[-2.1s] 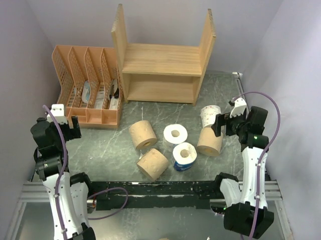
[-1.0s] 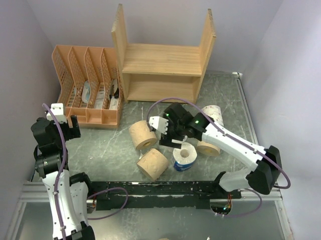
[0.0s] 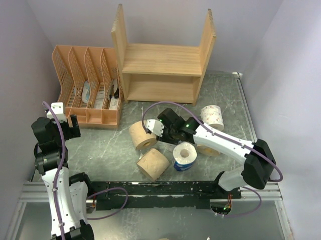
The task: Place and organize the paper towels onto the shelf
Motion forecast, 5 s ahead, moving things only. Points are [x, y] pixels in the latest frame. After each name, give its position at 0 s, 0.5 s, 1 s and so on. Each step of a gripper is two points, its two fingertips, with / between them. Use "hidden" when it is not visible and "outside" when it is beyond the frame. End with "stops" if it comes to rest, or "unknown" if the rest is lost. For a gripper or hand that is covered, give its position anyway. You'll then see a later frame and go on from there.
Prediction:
white patterned paper roll: [175, 137] [176, 137] [178, 136] [177, 137] [178, 137] [179, 136] [180, 134] [184, 123] [185, 107] [183, 93] [186, 89]
robot's right gripper: [170, 139]/[171, 133] [175, 137]/[176, 132] [186, 119]/[188, 111] [182, 137]/[184, 123] [177, 141]/[179, 128] [174, 142]/[177, 131] [175, 141]/[176, 137] [182, 131]/[183, 129] [183, 106]/[183, 103] [181, 100]/[182, 96] [184, 93]/[185, 89]

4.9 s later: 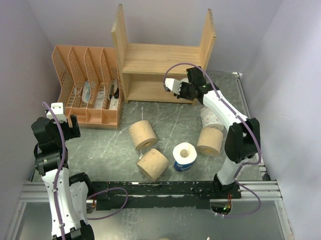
robot's right gripper: [184, 95]/[185, 91] [184, 92]/[185, 87] [184, 92]/[186, 87] [185, 101]/[189, 84] [184, 96]/[190, 78] [184, 124]/[188, 104] [177, 146]/[175, 124] [172, 147]/[170, 126] [151, 143]/[148, 124] [149, 144]/[146, 129] [146, 133]/[146, 132]

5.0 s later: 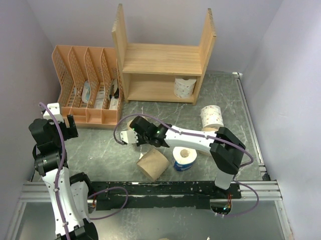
brown paper roll: [140, 131] [145, 121] [150, 107] [158, 88] [176, 55] [183, 56] [189, 53] stops
robot's right gripper: [146, 133]/[146, 132] [148, 125]/[148, 123] [158, 101]/[159, 100] [166, 92]/[168, 92] [183, 62]/[184, 64] [185, 59]/[185, 61] [190, 54]/[191, 59] [185, 41]/[194, 58] [158, 131]/[164, 113] [157, 146]/[160, 132] [159, 151]/[164, 139]

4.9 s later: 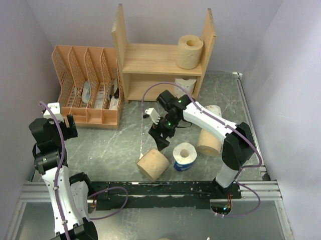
brown paper roll: [153, 164] [153, 164] [153, 164] [153, 164] [153, 161] [152, 136] [159, 94] [154, 71] [161, 54] [165, 50] [164, 51]
robot's right gripper: [159, 150]/[163, 138] [158, 155]/[163, 145] [158, 159]/[161, 152] [158, 160]/[160, 154] [159, 158]/[159, 157] [162, 134]/[162, 132] [169, 99]/[168, 97] [162, 78]/[161, 76] [166, 59]/[165, 57] [171, 54]/[171, 52] [171, 58]/[168, 37]

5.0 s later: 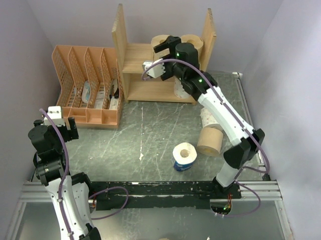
brown paper roll: [210, 142] [210, 142] [210, 142] [210, 142] [210, 142] [210, 142] [210, 142] [210, 142] [203, 129] [191, 109] [174, 93]
robot's right gripper: [171, 57]/[168, 37] [207, 91]/[215, 68] [211, 151]/[212, 133] [210, 149]/[211, 132] [208, 146]/[210, 130] [206, 143]/[209, 126] [209, 149]/[211, 135] [211, 147]/[213, 138] [208, 132]/[208, 130] [198, 110]/[200, 109] [186, 94]/[187, 95]

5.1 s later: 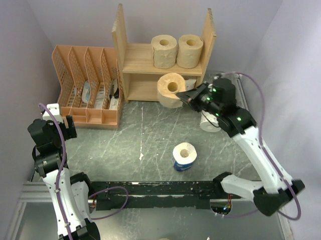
brown paper roll: [171, 90] [147, 54] [138, 52] [136, 48] [136, 51] stops
robot's right gripper: [178, 95]/[179, 96] [156, 61]/[156, 62] [144, 56]/[145, 57] [142, 52]/[143, 53] [142, 54]/[142, 55] [137, 50]/[146, 62] [130, 57]/[143, 63] [166, 118]/[172, 96] [208, 136]/[214, 118] [214, 127]/[220, 111] [212, 128]/[217, 113]

